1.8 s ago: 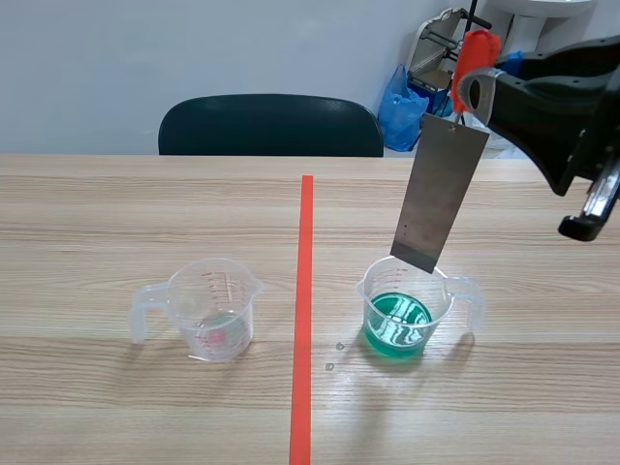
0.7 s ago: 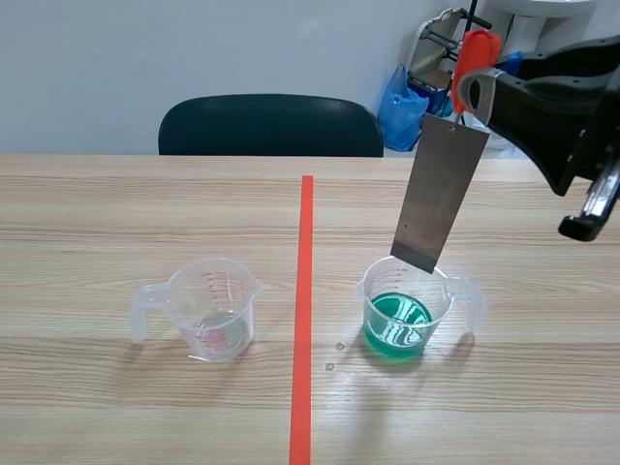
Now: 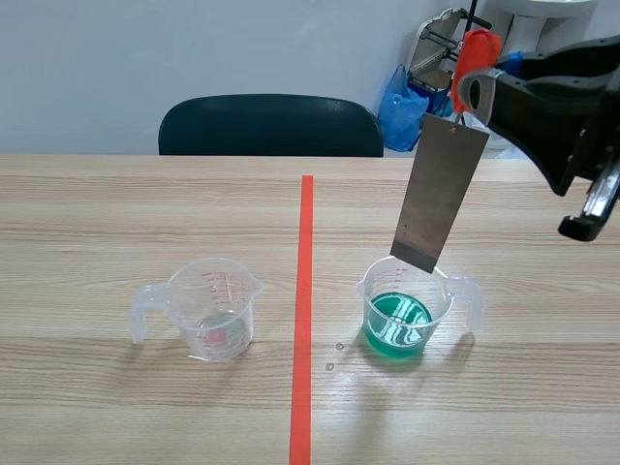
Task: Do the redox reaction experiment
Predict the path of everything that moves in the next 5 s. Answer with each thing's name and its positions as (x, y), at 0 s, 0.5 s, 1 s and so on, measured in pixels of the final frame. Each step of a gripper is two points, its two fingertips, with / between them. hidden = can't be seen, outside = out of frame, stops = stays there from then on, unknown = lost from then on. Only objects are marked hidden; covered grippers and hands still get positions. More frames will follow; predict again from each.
robot's left gripper: outside outside (179, 242)/(179, 242) (304, 234)/(304, 234) (349, 228)/(349, 228) (349, 228)/(349, 228) (199, 218)/(199, 218) outside outside outside outside

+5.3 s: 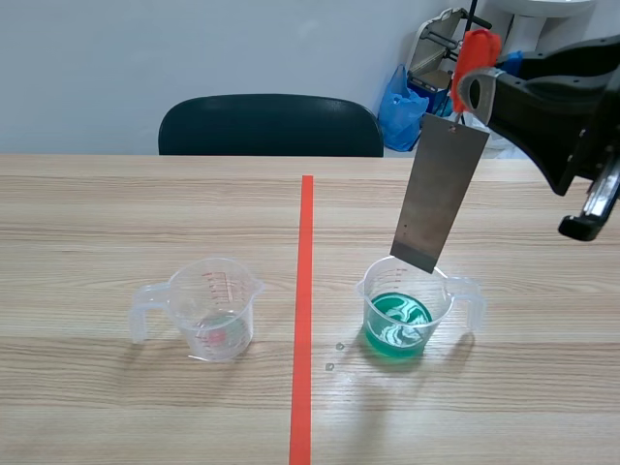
metal strip with red clip: (446, 161) (446, 161) (446, 161) (446, 161) (446, 161) (446, 161) (446, 161) (434, 159) (419, 157) (365, 147) (256, 143)
robot's right gripper: (476, 76)/(478, 75) (476, 76)/(478, 75) (476, 76)/(478, 75) (476, 76)/(478, 75) (476, 76)/(478, 75) (476, 76)/(478, 75) (476, 76)/(478, 75) (476, 76)/(478, 75) (476, 76)/(478, 75) (383, 67)/(385, 65) (240, 42)/(242, 40)

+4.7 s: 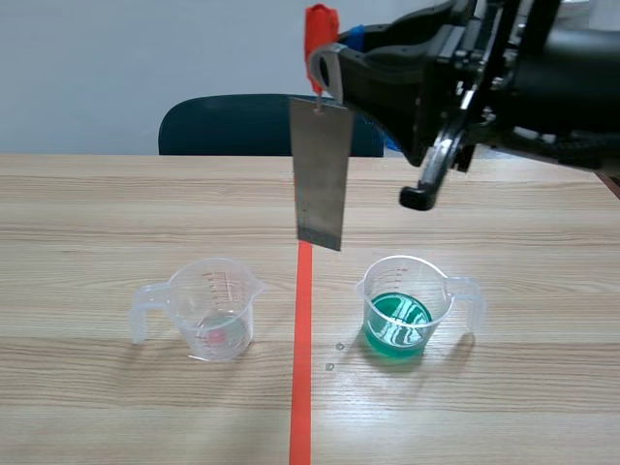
metal strip with red clip: (321, 139) (212, 145) (193, 193) (170, 196) stops
robot's right gripper: (321, 53)/(323, 51) (197, 57)/(199, 55) (168, 116)/(170, 115) (144, 120)/(146, 118) stops

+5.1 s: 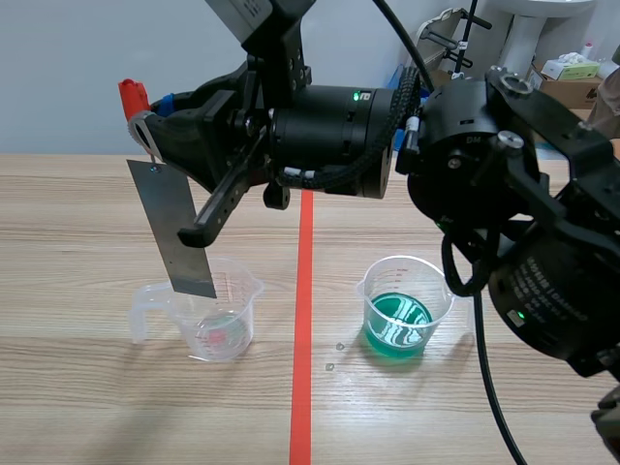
metal strip with red clip: (167, 200) (167, 200) (172, 201) (197, 239) (190, 249) (201, 259) (201, 280) (201, 301) (217, 312) stops
robot's right gripper: (144, 120)/(146, 118) (144, 120)/(146, 118) (152, 125)/(154, 123) (178, 175)/(179, 174) (169, 192)/(170, 190) (186, 205)/(187, 204) (184, 208)/(189, 200) (158, 266)/(206, 179) (163, 272)/(208, 185) stops

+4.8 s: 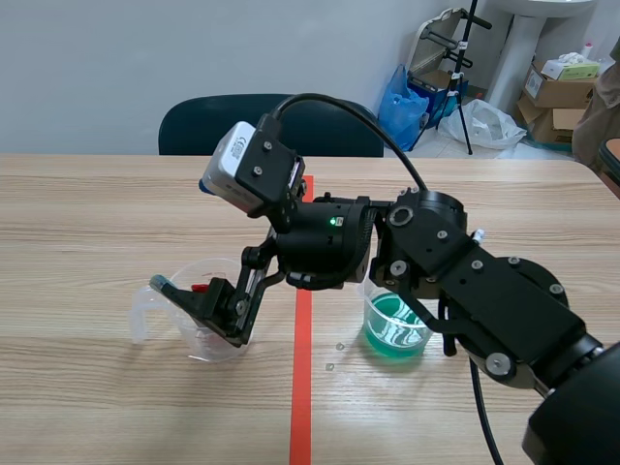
robot's right gripper: (161, 271)/(207, 183) (161, 271)/(207, 183) (161, 271)/(207, 183) (161, 271)/(207, 183) (162, 271)/(207, 184) (162, 271)/(207, 184) (150, 328)/(190, 220) (202, 387)/(238, 257) (348, 281)/(416, 182) (402, 259)/(501, 148) (404, 290)/(505, 178)

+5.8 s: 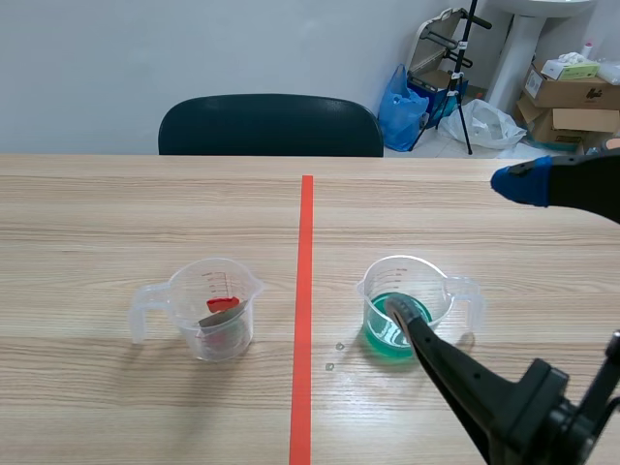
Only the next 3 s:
robot's right gripper: (406, 301)/(504, 185) (410, 319)/(501, 195) (405, 285)/(507, 177) (405, 284)/(507, 180) (401, 296)/(500, 188) stops

